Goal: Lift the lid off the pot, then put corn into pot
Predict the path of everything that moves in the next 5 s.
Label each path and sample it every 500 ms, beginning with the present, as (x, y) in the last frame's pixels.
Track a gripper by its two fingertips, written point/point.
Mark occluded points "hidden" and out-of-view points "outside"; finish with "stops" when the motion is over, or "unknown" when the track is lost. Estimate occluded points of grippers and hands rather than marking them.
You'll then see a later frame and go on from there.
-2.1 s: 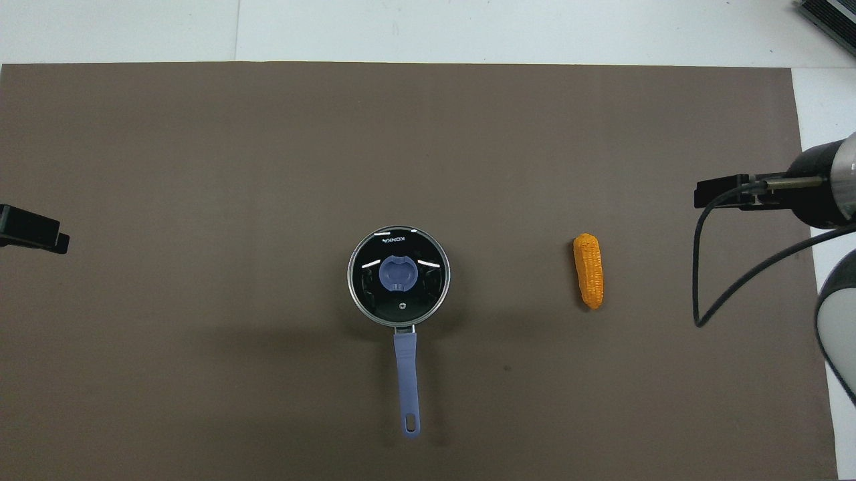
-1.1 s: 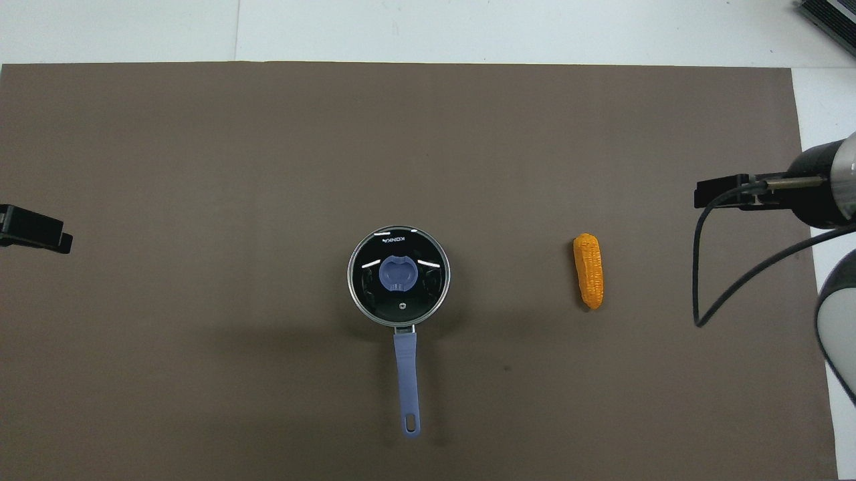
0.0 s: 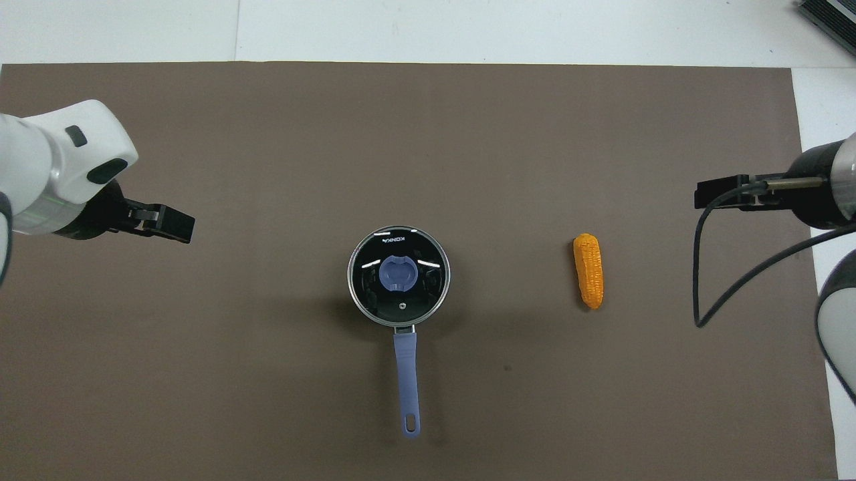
glass lid with blue knob: (399, 275) (399, 275) (399, 275) (399, 275) (399, 275) (399, 275) (401, 275) (389, 260) (336, 227) (236, 199) (146, 206)
yellow corn cob: (588, 271) (588, 271) (588, 271) (588, 271) (588, 271) (588, 271) (588, 271) (589, 270) (579, 261) (508, 259) (453, 272)
robot's left gripper: (184, 233)/(118, 225) (278, 234)/(216, 231) (358, 239)/(300, 241) (421, 260)/(366, 265) (423, 267)/(371, 272) (425, 269)/(372, 274) (414, 271)/(387, 274) (406, 255)/(381, 258) (349, 220)/(323, 223) (246, 196)/(220, 195) (153, 200)/(127, 196)
robot's right gripper: (776, 199)/(701, 199) (779, 199)/(703, 198) (778, 199)/(703, 199) (739, 201)/(672, 201) (685, 210)/(628, 210) (653, 225)/(601, 226) (620, 246)/(572, 249) (598, 250)/(574, 252) (594, 238)/(574, 240) (517, 237)/(496, 237) (465, 245)/(443, 245)

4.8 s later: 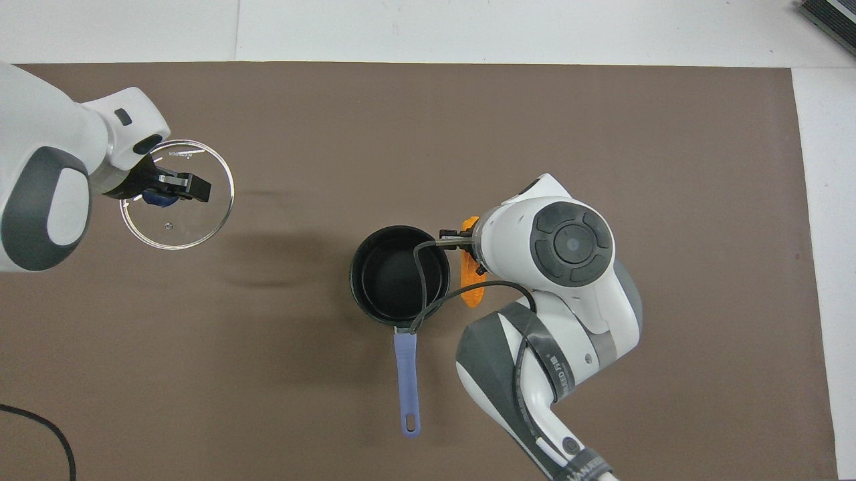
glass lid with blue knob: (177, 194) (114, 224) (100, 254) (99, 258) (107, 257) stops
yellow corn cob: (472, 262) (431, 282) (412, 285) (413, 280) (411, 278) (409, 277) (409, 275) (420, 277) stops
robot's left gripper: (191, 194)/(164, 191) (122, 226)/(97, 222) (108, 263)/(84, 261) (107, 259)/(84, 257) (111, 256)/(88, 255) (114, 248)/(64, 244) (104, 225)/(52, 222) (126, 191)/(69, 192) (118, 179)/(58, 179) (102, 183)/(39, 184) (88, 197)/(18, 195)
robot's right gripper: (486, 239)/(464, 238) (440, 259)/(418, 260) (415, 269)/(395, 271) (422, 260)/(402, 261) (421, 256)/(401, 257) (417, 258)/(397, 259) (422, 261)/(387, 263) (437, 236)/(391, 233) (566, 207)/(508, 191) (712, 211)/(647, 193) (786, 224)/(710, 211)

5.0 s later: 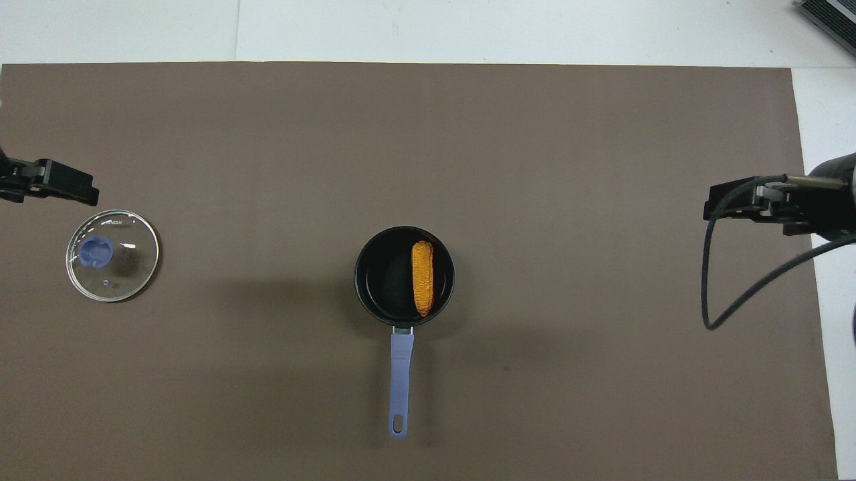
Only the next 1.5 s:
robot's left gripper: (88, 197)/(18, 195) (58, 227)/outside stops

